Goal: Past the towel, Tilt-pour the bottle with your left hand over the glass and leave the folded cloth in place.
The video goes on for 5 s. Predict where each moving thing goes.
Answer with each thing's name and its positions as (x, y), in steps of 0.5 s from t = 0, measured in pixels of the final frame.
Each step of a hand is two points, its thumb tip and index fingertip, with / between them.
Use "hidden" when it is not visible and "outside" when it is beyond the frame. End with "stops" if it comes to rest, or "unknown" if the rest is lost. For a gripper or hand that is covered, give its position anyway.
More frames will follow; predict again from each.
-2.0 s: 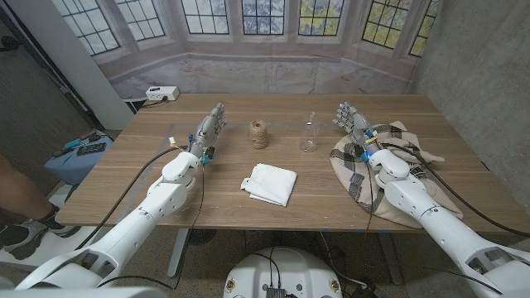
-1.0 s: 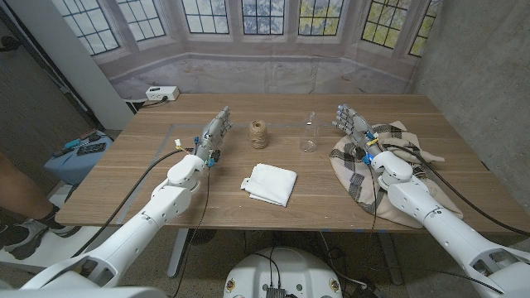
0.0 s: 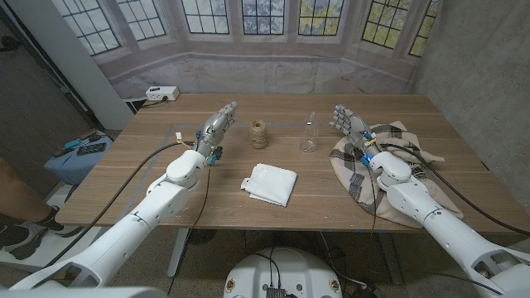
left robot hand: (233, 104)/(237, 103) (242, 102)/(246, 99) (251, 99)/(255, 95) (260, 99)/(263, 94) (270, 99)/(271, 94) (281, 100)/(278, 94) (290, 103)/(284, 95) (299, 108)/(291, 99) (309, 116)/(301, 103) (315, 121)/(306, 107) (317, 126)/(311, 112)
right robot hand: (341, 106)/(336, 107) (342, 104)/(337, 105) (343, 103)/(338, 103) (345, 103)/(339, 103) (346, 102)/(340, 102) (346, 101)/(339, 101) (347, 101)/(340, 100) (348, 100)/(341, 99) (352, 99)/(345, 99) stops

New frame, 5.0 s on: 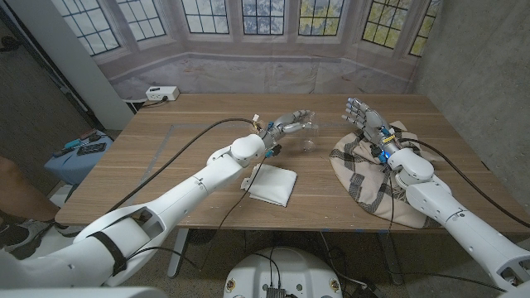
left robot hand: (317, 126)/(311, 112) (320, 131)/(313, 115) (320, 134)/(314, 118) (314, 138)/(313, 122) (314, 139)/(315, 123) (317, 138)/(318, 123) (317, 137)/(319, 122) (316, 136)/(318, 121) (315, 135)/(317, 119) (312, 133)/(315, 117) (309, 130)/(313, 115)

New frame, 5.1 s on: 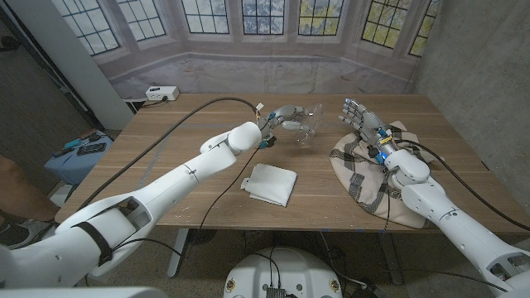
clear plastic bottle: (310, 126) (306, 125) (302, 124) (298, 122) (296, 120) (294, 117) (292, 115) (291, 113) (288, 113) stops
left robot hand: (309, 130)/(313, 114) (306, 128)/(310, 113) (301, 125)/(306, 112) (296, 122)/(303, 111) (292, 119)/(300, 109) (291, 117)/(298, 108) (289, 116)/(297, 106) (287, 117)/(296, 105) (284, 118)/(294, 106) (281, 120)/(292, 108) (283, 121)/(294, 110)

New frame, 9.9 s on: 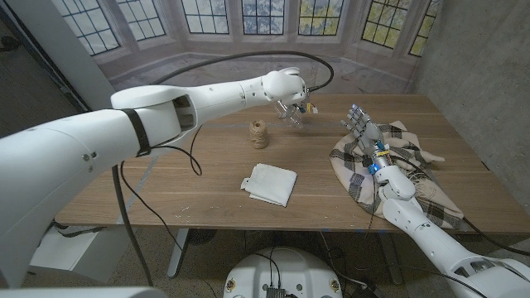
clear plastic bottle: (289, 112) (289, 112) (290, 112) (292, 113) (296, 114) (298, 116) (301, 115) (304, 115) (307, 112) (310, 111) (311, 113)
left robot hand: (281, 118)/(295, 108) (281, 118)/(295, 108) (281, 118)/(296, 108) (283, 118)/(298, 109) (287, 119)/(301, 109) (291, 121)/(302, 109) (295, 121)/(304, 108) (299, 121)/(306, 106) (304, 119)/(307, 103) (309, 118)/(308, 102) (314, 120)/(310, 102)

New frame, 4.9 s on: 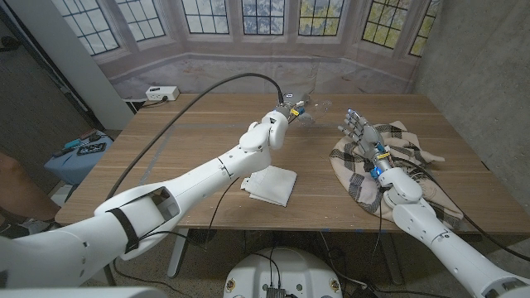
clear plastic bottle: (311, 113) (311, 113) (309, 115) (307, 119) (306, 120) (305, 121) (303, 124) (300, 127) (301, 128) stops
left robot hand: (313, 119)/(310, 102) (316, 122)/(309, 102) (316, 122)/(308, 105) (314, 123)/(305, 107) (313, 123)/(304, 109) (311, 125)/(303, 110) (309, 128)/(302, 113) (306, 130)/(300, 116) (307, 131)/(301, 117) (308, 133)/(303, 118) (310, 135)/(305, 120)

